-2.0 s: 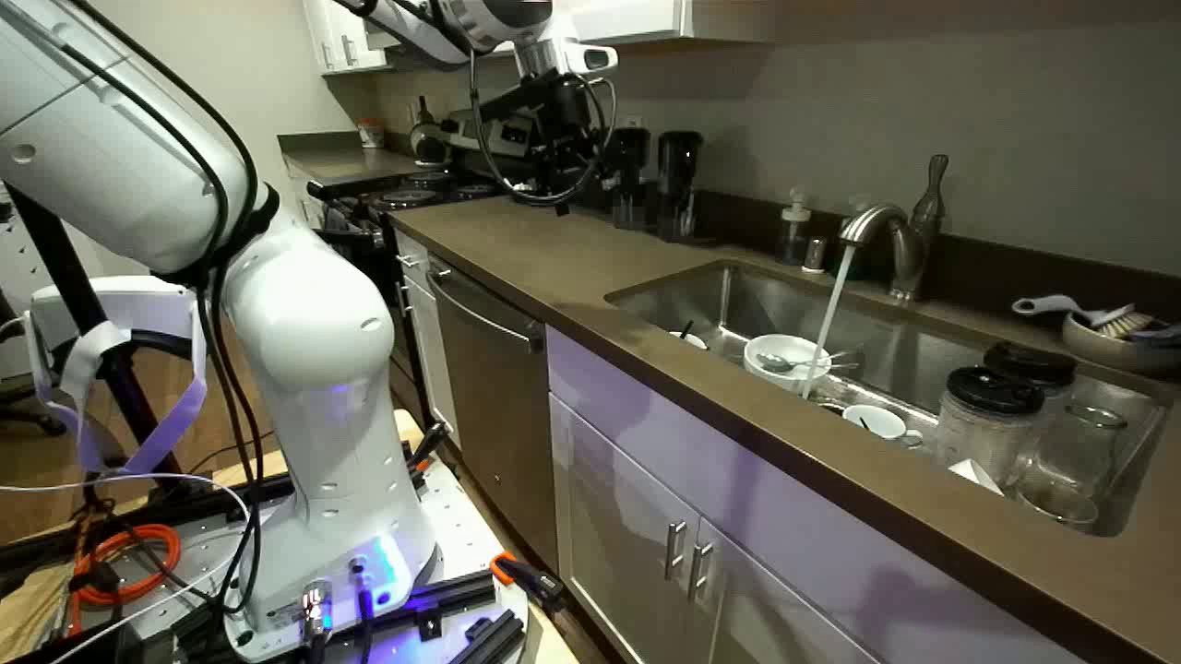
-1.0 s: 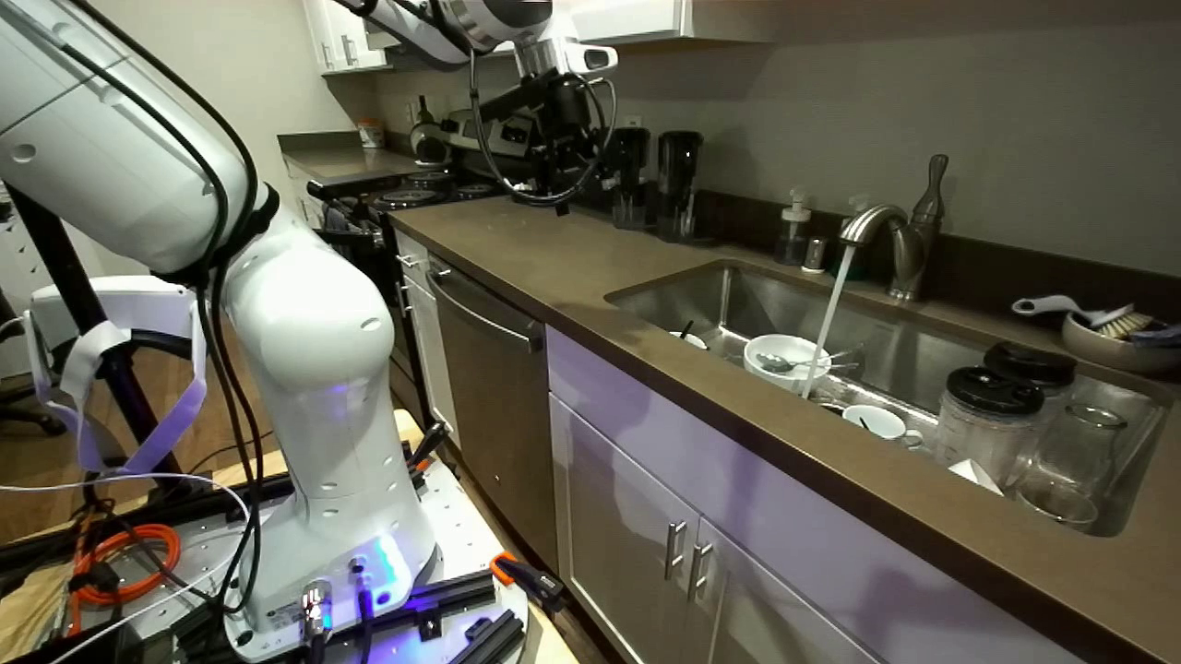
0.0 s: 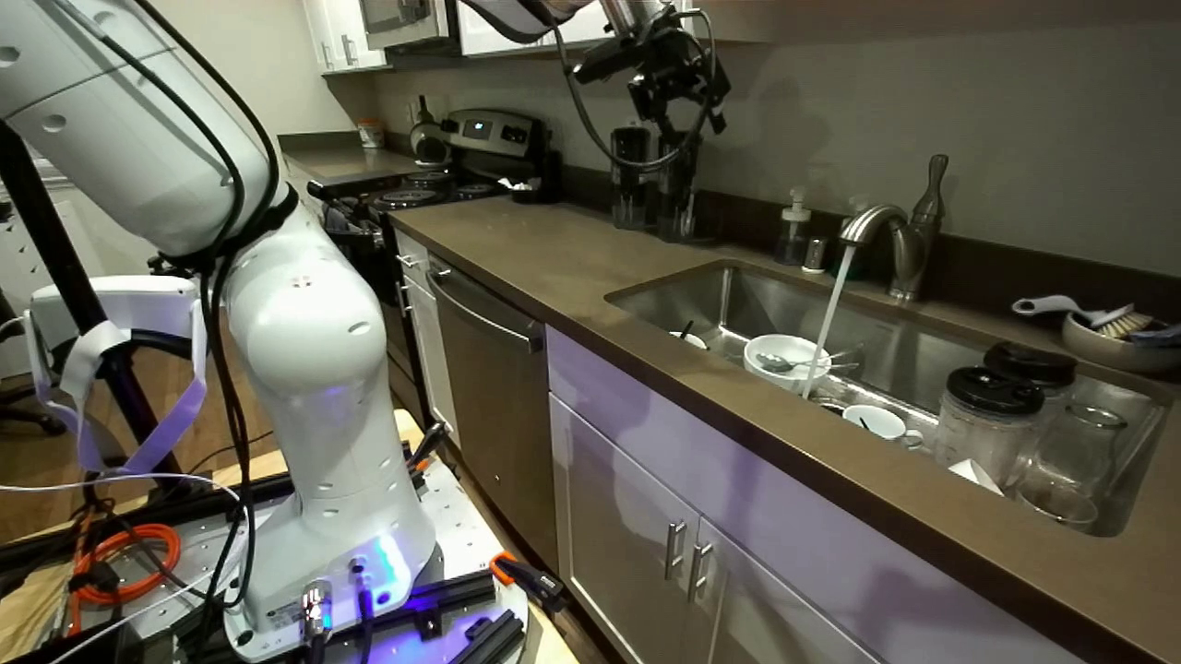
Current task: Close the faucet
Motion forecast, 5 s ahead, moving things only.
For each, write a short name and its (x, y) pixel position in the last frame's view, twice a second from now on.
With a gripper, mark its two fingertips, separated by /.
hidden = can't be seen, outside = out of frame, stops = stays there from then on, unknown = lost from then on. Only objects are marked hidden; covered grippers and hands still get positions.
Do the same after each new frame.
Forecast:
gripper: (718, 132)/(673, 141) (756, 135)/(711, 140) (756, 135)/(711, 140) (764, 130)/(720, 132) (794, 116)/(752, 112) (850, 82)/(804, 80) (867, 73)/(821, 71) (867, 72)/(821, 70) (883, 88)/(837, 81) (938, 81)/(889, 70) (948, 94)/(900, 80)

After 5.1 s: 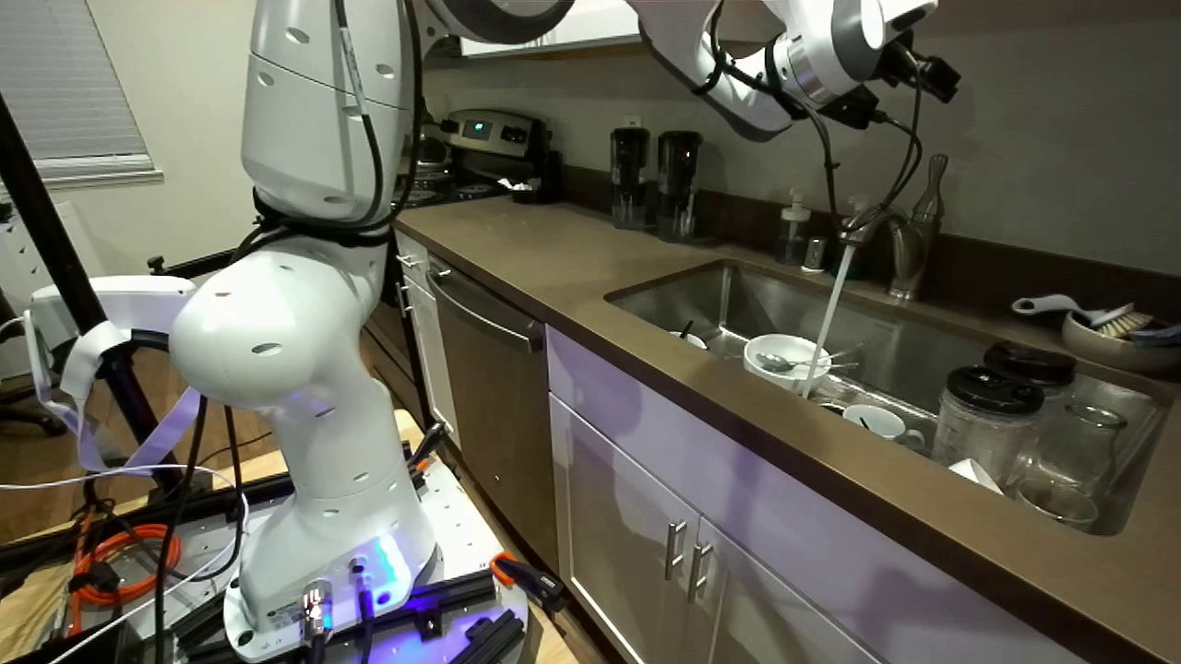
gripper: (949, 96)/(901, 81) (955, 100)/(915, 86) (949, 104)/(932, 97) (947, 112)/(935, 107) (946, 115)/(944, 114) (949, 124)/(947, 123) (945, 137)/(943, 136) (949, 144)/(947, 144) (956, 151)/(954, 151) stops

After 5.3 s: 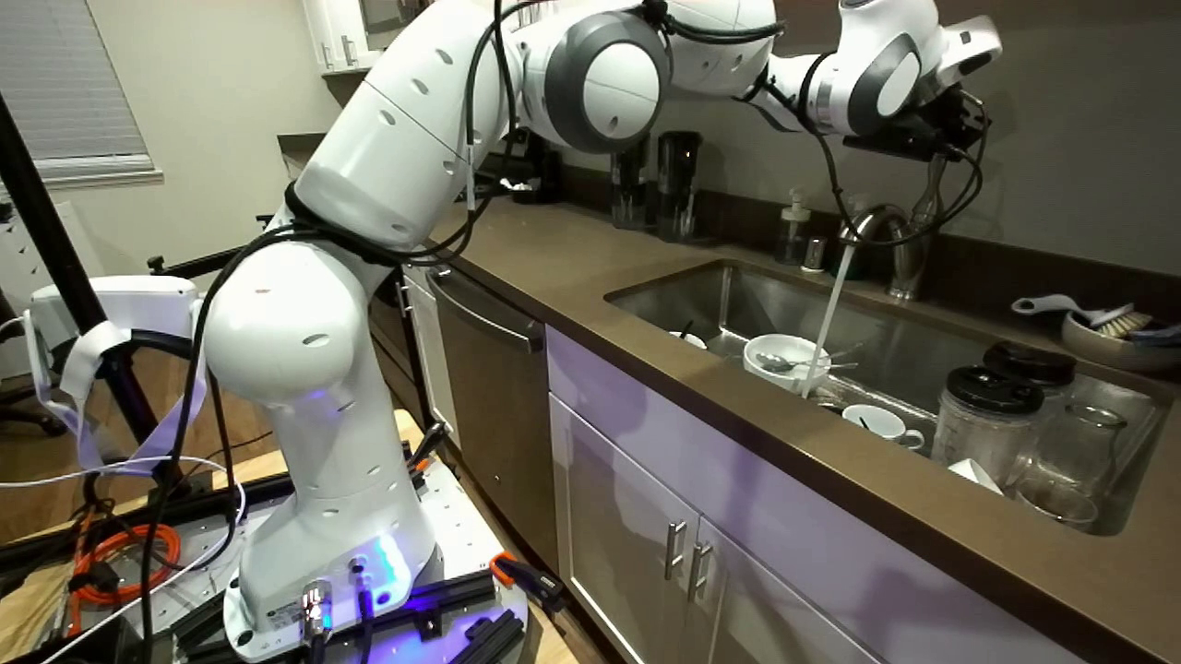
gripper: (960, 157)/(958, 156) (973, 150)/(971, 149) (967, 145)/(965, 144) (952, 145)/(950, 145) (958, 154)/(956, 153) (959, 151)/(957, 150) (958, 154)/(956, 154) (958, 154)/(955, 154) (963, 156)/(961, 156) (972, 138)/(970, 138) (950, 130)/(947, 130)

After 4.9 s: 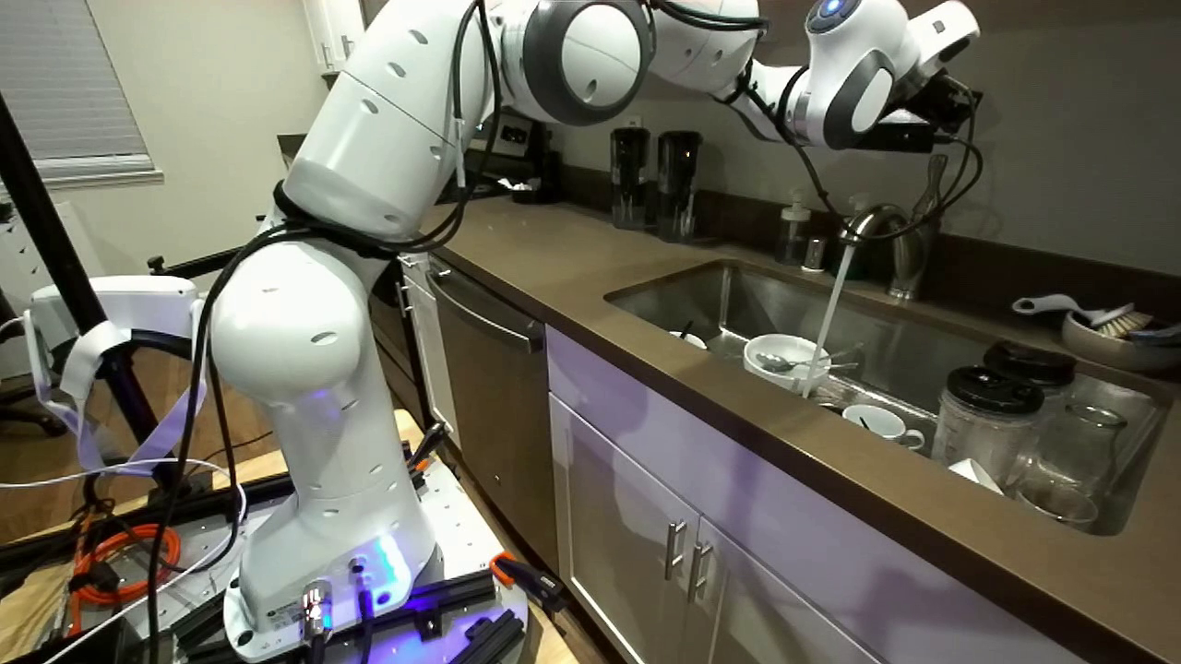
gripper: (956, 128)/(953, 128) (941, 142)/(939, 142) (938, 149)/(935, 149) (946, 150)/(943, 150) stops

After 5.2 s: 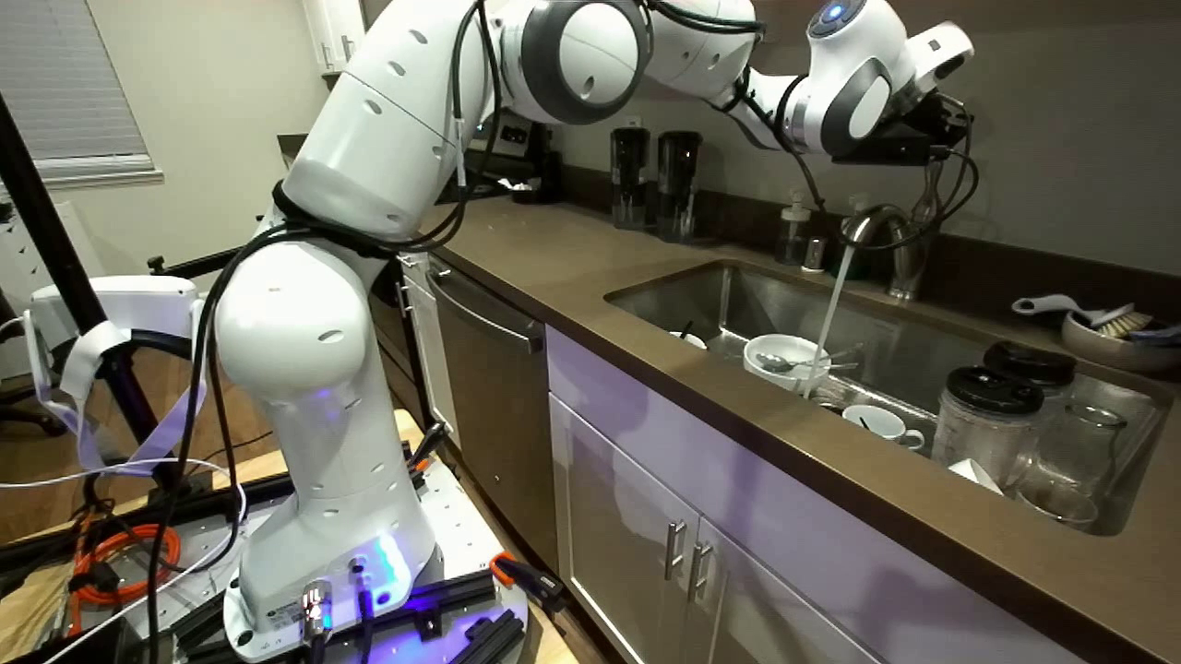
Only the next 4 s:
gripper: (946, 155)/(944, 155) (939, 164)/(936, 164) (936, 171)/(934, 170) (941, 168)/(938, 168) (960, 158)/(958, 158) (967, 128)/(965, 129) (949, 134)/(946, 134) (931, 140)/(929, 140) (872, 125)/(869, 125)

